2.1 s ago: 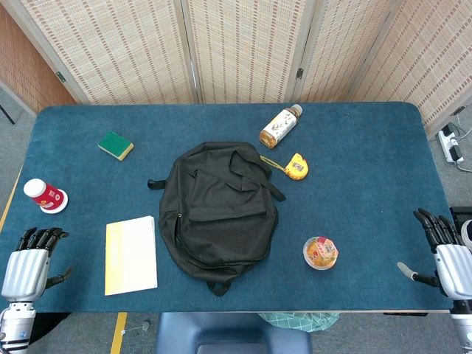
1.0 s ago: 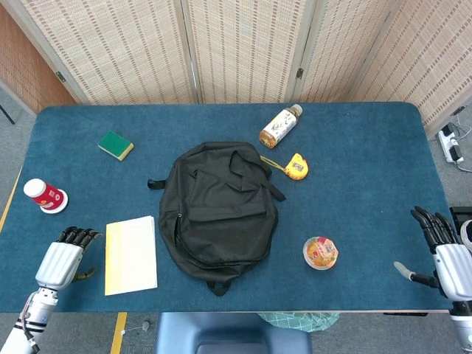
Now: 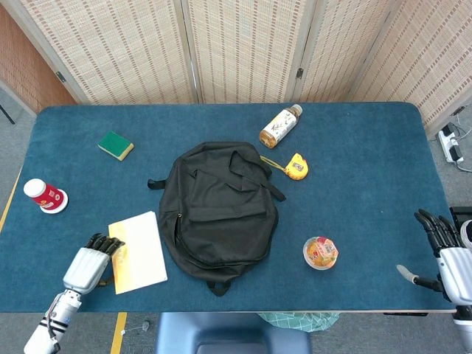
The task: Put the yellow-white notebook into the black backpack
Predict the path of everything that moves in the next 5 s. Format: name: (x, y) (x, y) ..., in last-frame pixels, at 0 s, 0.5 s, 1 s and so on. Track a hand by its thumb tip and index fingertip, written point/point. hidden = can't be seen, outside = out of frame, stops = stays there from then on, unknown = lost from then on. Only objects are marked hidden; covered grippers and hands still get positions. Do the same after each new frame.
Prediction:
yellow-white notebook: (137, 252) (148, 246) (147, 246) (148, 245) (149, 244) (155, 238) (160, 232) (162, 226) (162, 226) (159, 228) (149, 231)
left robot hand: (113, 280)/(124, 243) (129, 274)/(138, 240) (125, 274)/(134, 242) (129, 270)/(137, 241) (132, 269)/(141, 239) (140, 265)/(147, 241) (145, 261)/(152, 237) (145, 255)/(150, 239) (146, 255)/(148, 243) (144, 256)/(145, 244) (132, 255)/(133, 244)
right robot hand: (398, 266)/(414, 214) (398, 266)/(415, 214) (396, 266)/(413, 214) (398, 266)/(416, 214) (399, 265)/(418, 214) (400, 265)/(419, 214) (401, 266)/(421, 214) (403, 265)/(423, 214) (403, 265)/(422, 213) (398, 265)/(416, 213) (377, 266)/(385, 220)

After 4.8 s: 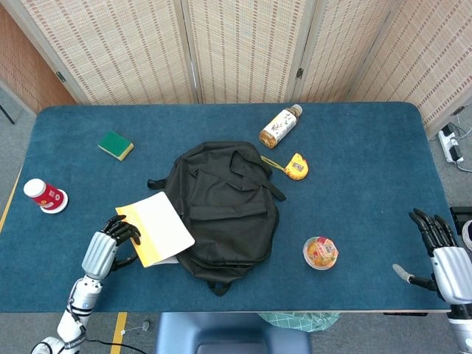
yellow-white notebook: (155, 229) (140, 232) (138, 235) (137, 236) (137, 236) (135, 236) (140, 238) (165, 246) (198, 252) (222, 250) (226, 235)
left robot hand: (139, 255)/(139, 243) (123, 254)/(122, 245) (123, 255)/(122, 248) (124, 255)/(122, 249) (123, 255)/(121, 249) (121, 255)/(120, 249) (124, 256)/(124, 250) (147, 265)/(148, 258) (180, 269)/(183, 262) (200, 259)/(206, 253) (200, 243)/(206, 237)
right robot hand: (393, 265)/(409, 214) (354, 266)/(350, 230) (303, 266)/(292, 234) (267, 262)/(252, 234) (261, 255)/(247, 231) (256, 247)/(246, 229) (249, 233)/(243, 219) (236, 203)/(233, 192) (225, 181)/(225, 170) (222, 180)/(222, 168) (221, 179)/(221, 168)

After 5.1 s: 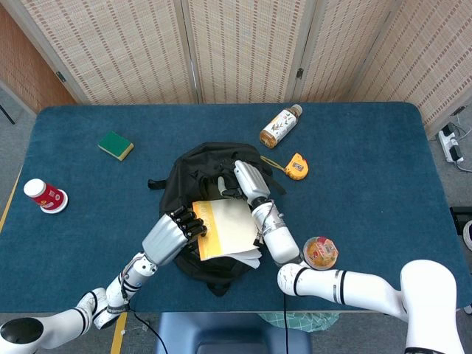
yellow-white notebook: (226, 231) (236, 245) (222, 233) (217, 232) (223, 238) (221, 216) (220, 212) (221, 217) (221, 217) (221, 218) hidden
left robot hand: (199, 240)/(205, 233) (214, 262)/(220, 255) (198, 239)/(204, 231) (194, 237)/(201, 229) (201, 244)/(206, 235) (201, 223)/(205, 212) (206, 220)/(209, 207) (204, 226)/(213, 205) (183, 232)/(188, 220) (136, 248)/(138, 223) (101, 239)/(99, 214)
right robot hand: (221, 178)/(221, 167) (215, 173)/(218, 162) (216, 174)/(219, 163) (214, 176)/(218, 164) (211, 179)/(215, 168) (211, 184)/(215, 172) (212, 185)/(216, 172) (218, 180)/(221, 169) (225, 182)/(226, 170) (230, 212)/(228, 191) (265, 232)/(263, 181)

